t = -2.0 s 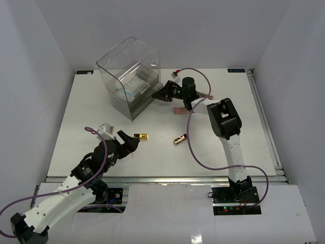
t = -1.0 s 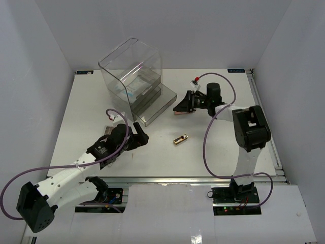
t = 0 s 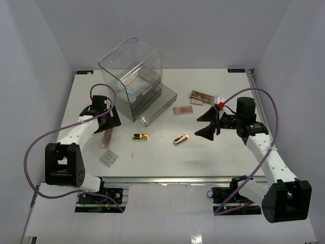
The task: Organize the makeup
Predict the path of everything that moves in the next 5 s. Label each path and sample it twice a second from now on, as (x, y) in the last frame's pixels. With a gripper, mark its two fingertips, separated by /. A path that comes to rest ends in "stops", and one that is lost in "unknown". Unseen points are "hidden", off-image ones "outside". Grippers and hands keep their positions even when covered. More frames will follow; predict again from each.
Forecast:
long rose eyeshadow palette: (108, 137) (108, 137) (108, 137) (107, 134) (109, 124) (139, 126) hidden hidden (154, 103) stops
robot's left gripper: (102, 130)/(117, 125) (98, 135)/(114, 136) (100, 136)/(112, 137) (102, 136)/(112, 137) (102, 123)/(112, 121) (129, 126)/(137, 126) (161, 105)/(171, 110) (153, 92)/(162, 98) (152, 91)/(165, 99) (132, 116)/(148, 122) (125, 135)/(139, 137)
robot's right gripper: (194, 133)/(196, 120) (195, 133)/(197, 120) (197, 132)/(200, 119) (198, 132)/(201, 119) (199, 131)/(202, 119) (201, 128)/(206, 116) (206, 125)/(212, 114) (207, 125)/(213, 114) (207, 127)/(213, 115) (207, 98)/(214, 86) (198, 100)/(202, 88)

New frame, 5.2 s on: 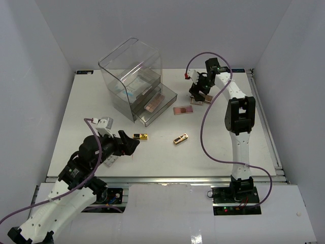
long brown eyeshadow palette: (202, 97) (202, 97) (201, 98) (194, 98) (181, 97) hidden hidden hidden (154, 104) stops
robot's left gripper: (125, 139)/(139, 140) (124, 140)/(138, 140) (124, 139)/(137, 140) (123, 140)/(137, 141) (121, 139)/(135, 140) (120, 139)/(133, 139) (119, 139)/(132, 138) (116, 154)/(130, 144) (110, 165)/(121, 151) (105, 163)/(116, 150) (104, 166)/(115, 153)
robot's right gripper: (196, 101)/(200, 89) (196, 103)/(201, 91) (196, 100)/(199, 94) (196, 106)/(200, 99) (170, 103)/(169, 92) (155, 109)/(151, 100) (155, 107)/(149, 95) (160, 113)/(162, 95) (180, 137)/(183, 125) (182, 136)/(184, 122) (183, 135)/(185, 122)

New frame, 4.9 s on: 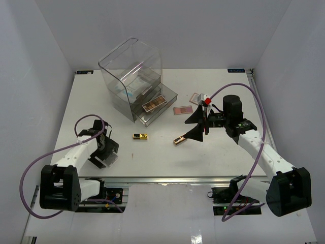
square silver nine-pan palette: (109, 158) (108, 159) (110, 140) (133, 124) (183, 116) hidden hidden hidden hidden (160, 97) (160, 97)
robot's left gripper: (104, 166)/(115, 153) (105, 165)/(114, 155) (107, 147)/(116, 137) (120, 122)/(128, 120) (175, 111)/(188, 117) (159, 91)/(170, 98) (155, 93)/(164, 100) (154, 90)/(165, 99) (156, 88)/(170, 96) (130, 107)/(147, 113) (108, 128)/(125, 129)
robot's right gripper: (183, 135)/(185, 122) (185, 134)/(186, 121) (188, 131)/(191, 118) (194, 125)/(198, 115) (199, 123)/(204, 114) (201, 122)/(207, 113) (202, 121)/(207, 113) (202, 121)/(208, 113) (203, 120)/(210, 112) (196, 116)/(200, 102) (191, 116)/(188, 103)

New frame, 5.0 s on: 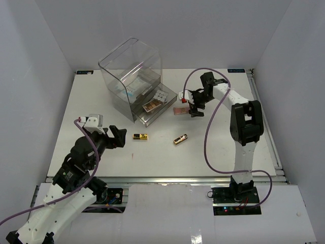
rectangular pink blush palette: (183, 110) (183, 111) (185, 115) (186, 120) hidden hidden hidden hidden (145, 109) stops
robot's left gripper: (108, 128)/(125, 129) (105, 128)/(123, 128) (104, 128)/(121, 128) (104, 128)/(121, 128) (102, 128)/(120, 128) stops
robot's right gripper: (191, 116)/(188, 103) (186, 115)/(183, 102) (184, 114)/(182, 104) (187, 120)/(185, 113) (186, 117)/(184, 108) (158, 106)/(155, 98) (151, 108)/(147, 100) (151, 113)/(143, 101) (172, 93)/(176, 78) (187, 93)/(195, 88) (194, 90)/(205, 88)

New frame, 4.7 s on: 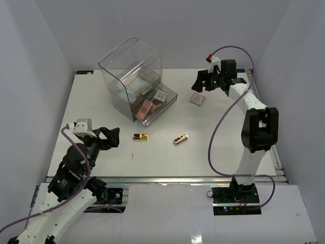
small square pink compact: (198, 99) (198, 99) (198, 99) (197, 100) (196, 103) (170, 96) (151, 104) (148, 104) (145, 107) (146, 108) (147, 110)
robot's right gripper: (192, 88)/(202, 85) (194, 89)/(205, 83) (192, 103)/(199, 94) (194, 105)/(200, 95) (194, 106)/(200, 98) (173, 103)/(178, 91) (151, 106)/(157, 96) (146, 108)/(152, 99) (145, 111)/(151, 101) (143, 114)/(151, 103) (144, 112)/(151, 100)

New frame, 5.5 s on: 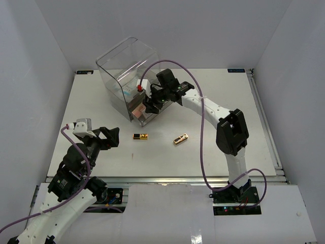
small square pink compact: (148, 111) (148, 111) (148, 110) (145, 107) (146, 104) (148, 102) stops
robot's right gripper: (146, 112)/(147, 104) (146, 112)/(148, 107) (144, 108)/(147, 102) (141, 104)/(144, 97) (144, 98)/(149, 90) (156, 91)/(163, 83) (151, 101)/(157, 89) (144, 106)/(153, 96) (144, 106)/(155, 97) (146, 104)/(158, 95) (145, 100)/(156, 92)

